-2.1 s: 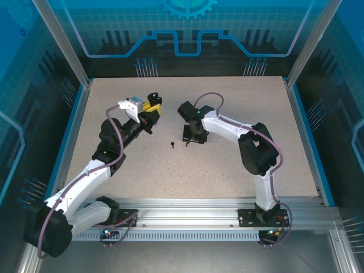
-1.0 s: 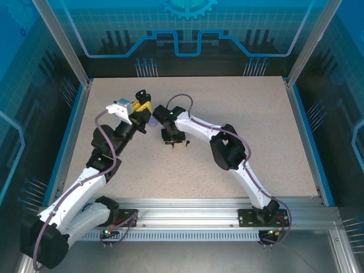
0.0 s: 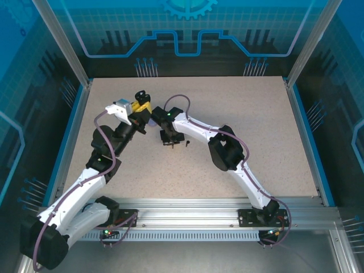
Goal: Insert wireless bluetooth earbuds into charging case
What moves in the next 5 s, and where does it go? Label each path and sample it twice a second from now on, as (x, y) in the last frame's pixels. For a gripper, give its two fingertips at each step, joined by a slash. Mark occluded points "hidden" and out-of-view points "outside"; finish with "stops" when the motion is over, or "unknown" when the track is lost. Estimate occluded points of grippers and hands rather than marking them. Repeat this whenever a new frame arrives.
black charging case: (143, 97) (154, 103) (165, 109) (176, 109) (180, 107) (181, 107) (181, 107) (181, 107) (180, 107) (180, 106) (168, 104)
black earbud: (172, 145) hidden hidden hidden hidden hidden hidden hidden hidden (179, 106) (168, 104)
robot's left gripper: (142, 101)/(146, 102) (145, 106)/(149, 107) (164, 111)/(167, 114) (175, 110)/(178, 114) (180, 109)/(183, 113) (181, 109)/(183, 113) (181, 109)/(184, 113) (181, 110)/(184, 113) (181, 109)/(184, 113) (179, 107)/(182, 111) (167, 106)/(171, 108)
robot's right gripper: (172, 142)/(174, 142) (178, 125)/(179, 125) (197, 97)/(198, 97) (201, 90)/(203, 90) (186, 98)/(188, 97) (182, 100)/(184, 99) (181, 101)/(183, 100) (183, 104)/(184, 103) (176, 106)/(187, 100) (215, 80)/(230, 82) (198, 124)/(210, 127)

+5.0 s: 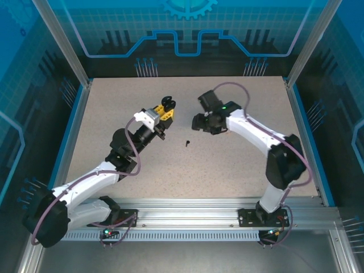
black charging case: (168, 104) (160, 104) (158, 105) (157, 105) (157, 105) (158, 105) (159, 105) (159, 105) (159, 105) (160, 106) (164, 110)
black earbud: (168, 104) (159, 105) (156, 106) (156, 106) (156, 106) (157, 106) (158, 106) (158, 106) (158, 106) (159, 107) (163, 111)
robot's left gripper: (167, 105)/(171, 108) (159, 106)/(163, 108) (156, 107)/(160, 109) (156, 107)/(160, 109) (156, 107)/(160, 109) (157, 107)/(161, 109) (157, 107)/(161, 110) (158, 107)/(161, 110) (158, 108)/(162, 110) (158, 108)/(162, 111) (163, 112)/(167, 115)
robot's right gripper: (197, 125)/(209, 128) (185, 136)/(194, 138) (186, 139)/(193, 141) (188, 140)/(192, 142) (187, 140)/(192, 141) (188, 140)/(192, 142) (187, 142)/(191, 144) (188, 142)/(191, 143) (188, 142)/(190, 142) (192, 132)/(194, 132) (196, 103)/(199, 103)

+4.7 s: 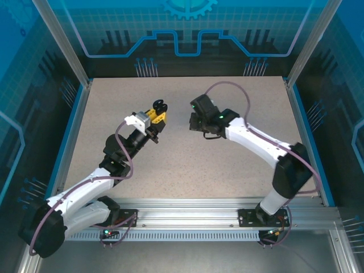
black charging case: (160, 107) (167, 110) (175, 108) (178, 108) (178, 108) (179, 109) (179, 109) (179, 109) (184, 111) (190, 114) (193, 118)
black earbud: (159, 108) (166, 111) (174, 109) (176, 109) (177, 109) (177, 110) (178, 110) (178, 110) (183, 111) (189, 114) hidden
robot's left gripper: (159, 109)/(163, 111) (166, 113)/(169, 116) (175, 110)/(178, 113) (178, 110)/(180, 113) (178, 110)/(181, 114) (178, 111)/(181, 114) (179, 111)/(182, 114) (179, 111)/(182, 114) (181, 112)/(183, 116) (189, 115)/(191, 119) (192, 117)/(194, 120)
robot's right gripper: (196, 121)/(198, 121) (194, 95)/(196, 95) (186, 97)/(188, 96) (183, 101)/(185, 100) (182, 103)/(183, 102) (182, 105)/(183, 104) (182, 106)/(185, 103) (181, 102)/(195, 98) (196, 81)/(206, 81) (187, 95)/(188, 95) (191, 106)/(192, 105)

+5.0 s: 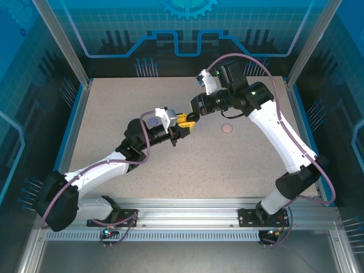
black charging case: (193, 118) (194, 117) (195, 120) (197, 123) (197, 125) stops
robot's left gripper: (192, 117)/(194, 120) (193, 118)/(195, 120) (194, 129)/(197, 130) (198, 129)/(200, 129) (196, 127)/(199, 127) (194, 127)/(197, 127) (189, 126)/(200, 126) (172, 116)/(189, 116) (163, 91)/(183, 94) (146, 102)/(167, 109) (131, 113)/(153, 120)
robot's right gripper: (191, 106)/(192, 105) (220, 110)/(230, 112) (225, 138)/(240, 143) (225, 140)/(244, 145) (227, 139)/(246, 144) (227, 138)/(246, 143) (227, 137)/(246, 142) (228, 137)/(247, 142) (229, 137)/(248, 143) (240, 129)/(262, 134) (247, 117)/(270, 122)

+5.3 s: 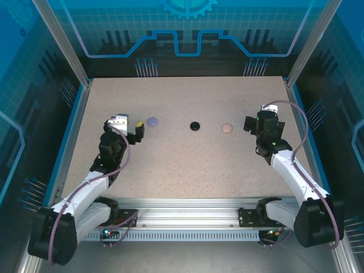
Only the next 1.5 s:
robot's left gripper: (116, 119)/(138, 121) (115, 126)/(136, 128) (121, 128)/(140, 130) (121, 125)/(141, 127)
robot's right gripper: (254, 118)/(276, 123) (258, 122)/(279, 128) (248, 125)/(268, 128) (237, 128)/(257, 127)

